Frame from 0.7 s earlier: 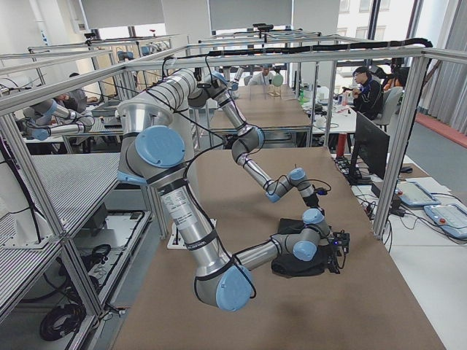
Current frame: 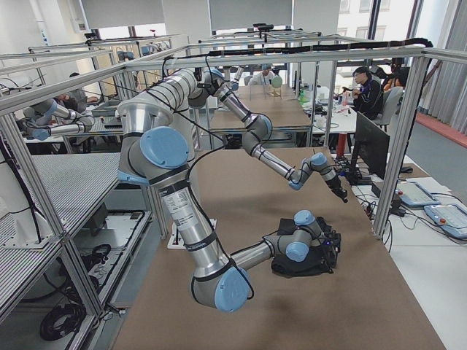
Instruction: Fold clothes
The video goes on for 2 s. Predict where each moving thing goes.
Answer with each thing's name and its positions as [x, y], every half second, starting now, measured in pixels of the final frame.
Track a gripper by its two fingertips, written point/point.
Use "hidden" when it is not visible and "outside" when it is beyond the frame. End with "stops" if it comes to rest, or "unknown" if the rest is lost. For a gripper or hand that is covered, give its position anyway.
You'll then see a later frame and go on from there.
left gripper: [347, 201]/[344, 203] [341, 177]/[338, 178] [329, 159]/[326, 159] [313, 145]/[310, 146] [296, 132]/[294, 132]
right gripper: [332, 273]/[326, 271] [348, 279]/[342, 278] outside outside outside

